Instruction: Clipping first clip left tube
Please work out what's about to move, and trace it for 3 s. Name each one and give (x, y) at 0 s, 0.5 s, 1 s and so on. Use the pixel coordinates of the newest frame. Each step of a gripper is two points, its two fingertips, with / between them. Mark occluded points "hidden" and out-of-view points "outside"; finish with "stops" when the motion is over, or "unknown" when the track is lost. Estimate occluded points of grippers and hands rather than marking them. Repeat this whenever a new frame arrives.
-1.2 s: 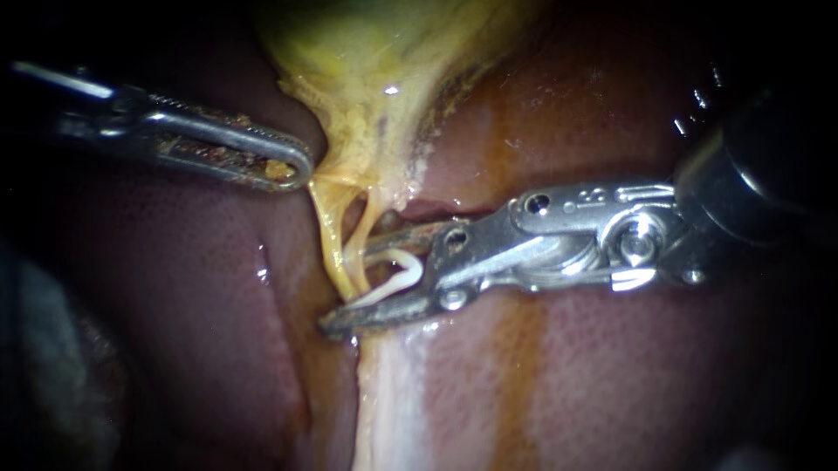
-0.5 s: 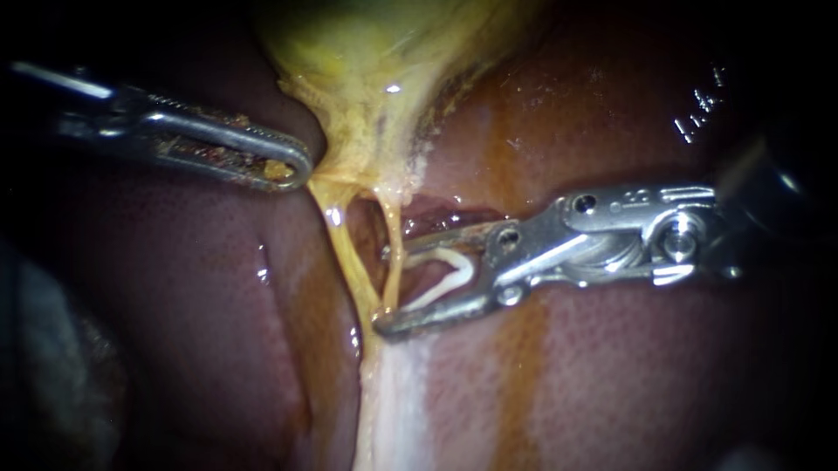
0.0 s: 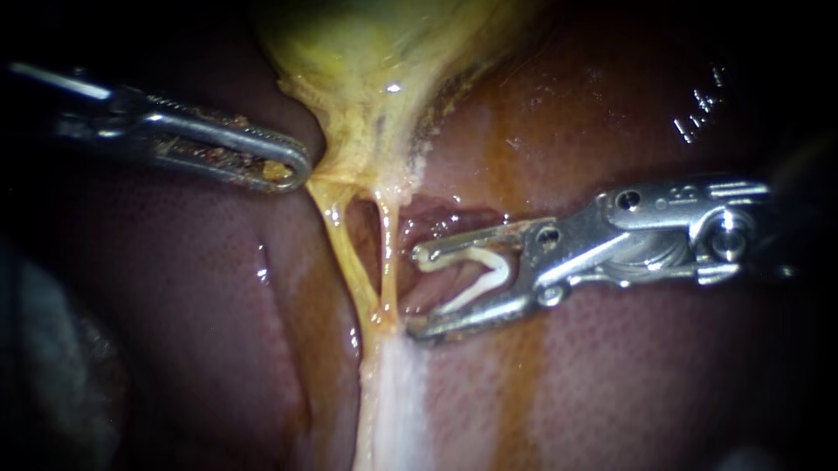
white surgical clip: (471, 277) (423, 285) (418, 287) (376, 295) (353, 330) (346, 347) (341, 344)
yellow tissue tube: (347, 256) (347, 256) (346, 256) (343, 259) (336, 265) (330, 271) (329, 269)
right gripper: (411, 256)/(406, 331) (367, 262)/(357, 344) (371, 264)/(363, 340) (324, 267)/(314, 346) (300, 305)/(289, 385) (289, 324)/(280, 409) (282, 332)/(275, 381)

